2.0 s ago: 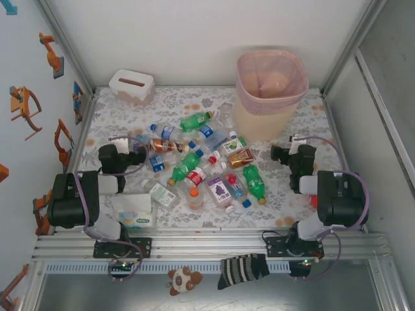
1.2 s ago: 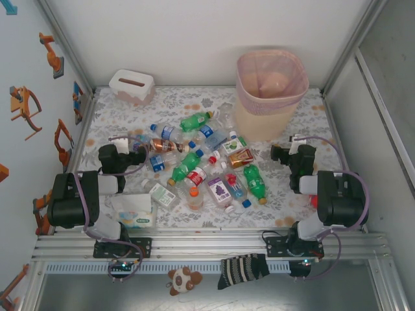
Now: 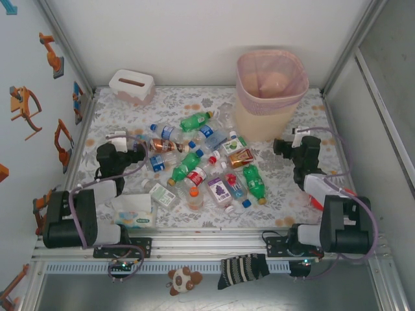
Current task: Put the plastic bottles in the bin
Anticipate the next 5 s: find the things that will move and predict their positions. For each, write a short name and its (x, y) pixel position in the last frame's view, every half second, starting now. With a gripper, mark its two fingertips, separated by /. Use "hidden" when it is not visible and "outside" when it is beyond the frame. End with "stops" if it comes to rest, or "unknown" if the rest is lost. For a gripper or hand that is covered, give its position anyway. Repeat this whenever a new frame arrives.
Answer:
green bottle with yellow cap: (255, 183) (255, 183) (255, 183) (255, 183) (255, 183) (255, 183) (256, 181) (259, 150) (264, 89) (263, 66) (257, 71)
robot's left gripper: (121, 140)/(142, 142) (114, 131)/(135, 125) (121, 128)/(141, 125) (122, 133)/(141, 130) (121, 134)/(141, 131) (121, 134)/(141, 131) (120, 134)/(140, 131) (118, 132)/(139, 129) stops
robot's right gripper: (279, 139)/(300, 140) (270, 144)/(287, 148) (247, 170)/(264, 169) (243, 181)/(260, 177) (246, 182)/(263, 178) (245, 182)/(260, 178) (248, 179)/(260, 176) (251, 148)/(265, 146) (259, 81)/(275, 80) (261, 52)/(276, 52) (250, 73)/(263, 73)

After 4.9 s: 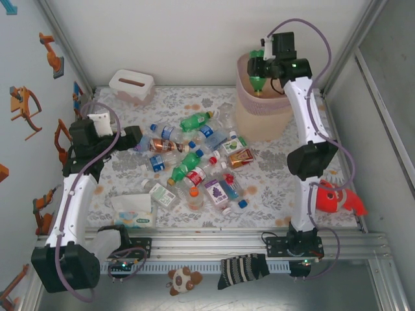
robot's left gripper: (118, 132)/(138, 130) (116, 131)/(137, 130) (116, 132)/(137, 130) (116, 132)/(138, 131) (117, 132)/(138, 131) (117, 132)/(138, 131) (117, 132)/(139, 131) (118, 132)/(139, 131) (119, 133)/(140, 132) (123, 134)/(145, 133) (125, 134)/(146, 134)
robot's right gripper: (251, 67)/(264, 67) (249, 93)/(261, 92) (247, 108)/(259, 106) (245, 110)/(259, 108) (247, 98)/(263, 96) (259, 78)/(276, 75) (251, 100)/(266, 93) (222, 158)/(230, 143) (211, 198)/(216, 179) (202, 207)/(206, 188) (194, 207)/(197, 188)

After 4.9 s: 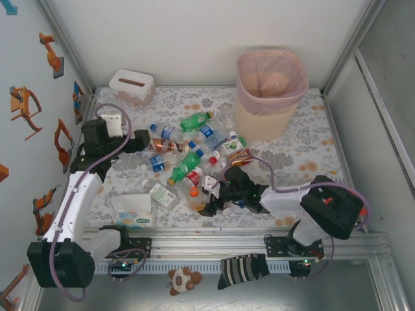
clear bottle with orange cap: (195, 198) (195, 198) (193, 198) (189, 181) (205, 136) (246, 91) (260, 80) (265, 78) (261, 90) hidden hidden
robot's right gripper: (195, 207)/(198, 188) (192, 207)/(193, 191) (191, 206)/(192, 192) (184, 189)/(186, 175) (192, 143)/(201, 131) (239, 92)/(253, 86) (263, 64)/(278, 63) (259, 77)/(272, 76) (257, 102)/(268, 101) (254, 113)/(269, 112) (255, 103)/(272, 102)

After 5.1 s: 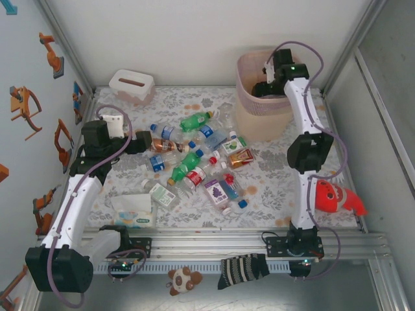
water bottle with light blue cap: (136, 143) (136, 143) (136, 143) (136, 143) (136, 143) (136, 143) (132, 137) (134, 118) (155, 106) (183, 106) (191, 106)
robot's left gripper: (127, 134)/(148, 135) (126, 136)/(148, 136) (120, 144)/(137, 135) (120, 151)/(131, 135) (131, 149)/(137, 130) (132, 150)/(136, 134) (129, 145)/(132, 131) (124, 125)/(131, 112) (155, 108)/(164, 102) (178, 108)/(188, 109) (187, 108)/(196, 111)
robot's right gripper: (256, 98)/(274, 97) (260, 83)/(279, 82) (261, 86)/(282, 83) (264, 99)/(285, 96) (265, 101)/(285, 99) (265, 102)/(285, 99) (264, 105)/(284, 102) (247, 111)/(264, 107) (219, 122)/(233, 114) (195, 129)/(206, 119) (189, 125)/(202, 115)

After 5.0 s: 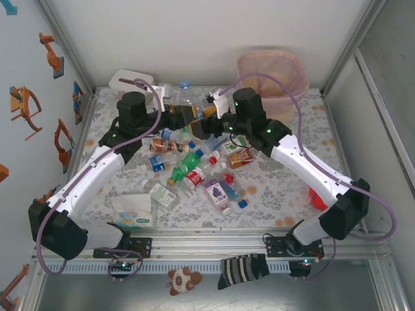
water bottle with light blue cap: (191, 106) (192, 106) (200, 102) (215, 97) (244, 91) (272, 85) hidden hidden hidden hidden (270, 106)
robot's left gripper: (187, 108)/(196, 111) (188, 108)/(197, 110) (181, 104)/(196, 108) (150, 106)/(169, 106) (122, 116)/(142, 113) (120, 129)/(139, 125) (121, 132)/(139, 128) stops
robot's right gripper: (189, 125)/(202, 115) (189, 123)/(199, 116) (194, 118)/(202, 114) (217, 99)/(226, 95) (263, 66)/(274, 65) (273, 81)/(282, 81) (273, 99)/(282, 97) (269, 109)/(280, 108) (267, 110)/(281, 108) (272, 89)/(289, 88) (266, 88)/(284, 87)

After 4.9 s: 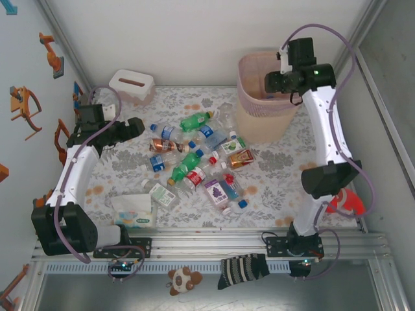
blue-capped bottle with red flower label: (231, 187) (231, 187) (231, 187) (231, 187) (231, 187) (231, 187) (231, 187) (233, 170) (235, 152) (238, 135) (257, 91)
robot's right gripper: (270, 85)/(287, 83) (254, 110)/(271, 108) (232, 155)/(245, 150) (225, 176)/(237, 172) (221, 179)/(233, 174) (221, 180)/(233, 175) (222, 180)/(232, 176) (222, 182)/(233, 177) (224, 168)/(234, 164) (227, 132)/(238, 128) (246, 81)/(259, 78)

